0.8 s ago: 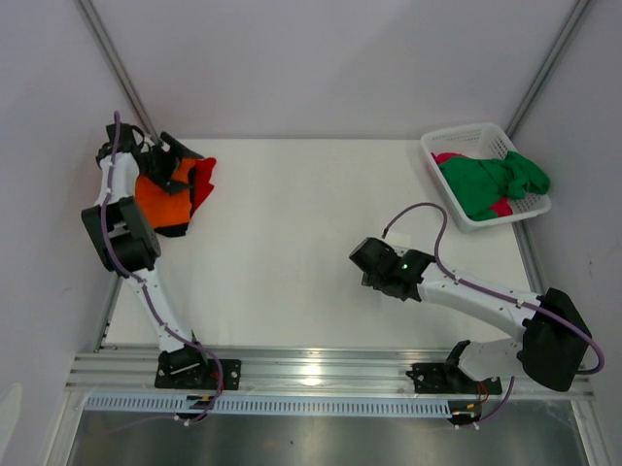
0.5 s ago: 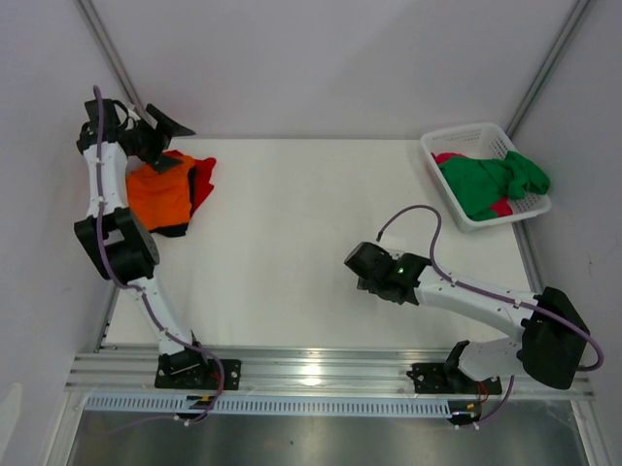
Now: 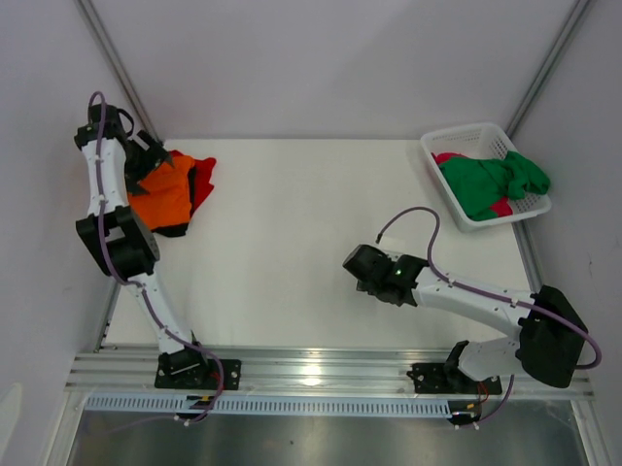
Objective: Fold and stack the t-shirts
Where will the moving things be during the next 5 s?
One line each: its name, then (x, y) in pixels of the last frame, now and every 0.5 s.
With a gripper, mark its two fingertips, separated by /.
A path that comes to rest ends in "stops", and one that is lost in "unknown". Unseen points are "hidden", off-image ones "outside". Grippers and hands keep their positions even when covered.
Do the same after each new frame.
robot's left gripper: (151, 192)/(173, 168) (150, 224)/(175, 206) (148, 227)/(174, 211) (147, 215)/(173, 196) (143, 204)/(169, 185) (150, 216)/(176, 199) (154, 220)/(179, 203) (154, 220)/(179, 203) (162, 193)/(183, 170) (173, 202)/(186, 176) (173, 202)/(185, 175)
robot's right gripper: (367, 280)/(386, 284) (360, 274)/(380, 277) (361, 270)/(381, 273) (343, 246)/(364, 247) (337, 250)/(358, 250) (353, 252)/(374, 254) (356, 255)/(378, 257) (355, 257)/(377, 258) (348, 259)/(369, 261) (356, 260)/(378, 262) (364, 257)/(386, 259)

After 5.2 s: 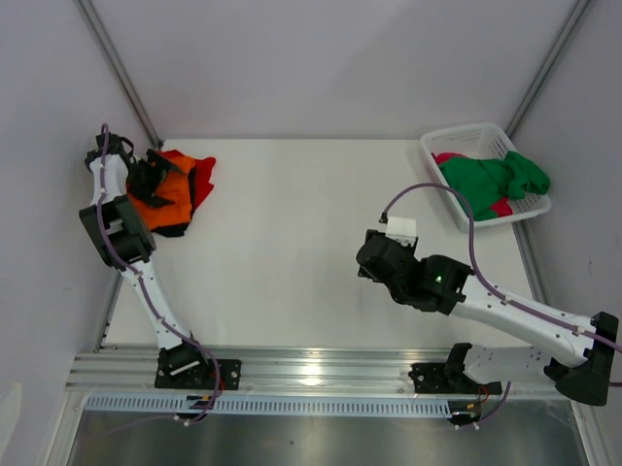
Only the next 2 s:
robot's left gripper: (174, 203)/(186, 177) (174, 202)/(186, 177) (170, 186)/(185, 160) (221, 188)/(243, 171) (223, 189)/(249, 184)
robot's right gripper: (364, 257)/(386, 259) (362, 257)/(384, 260) (354, 258)/(375, 260) (378, 228)/(406, 234) (366, 219)/(395, 223)

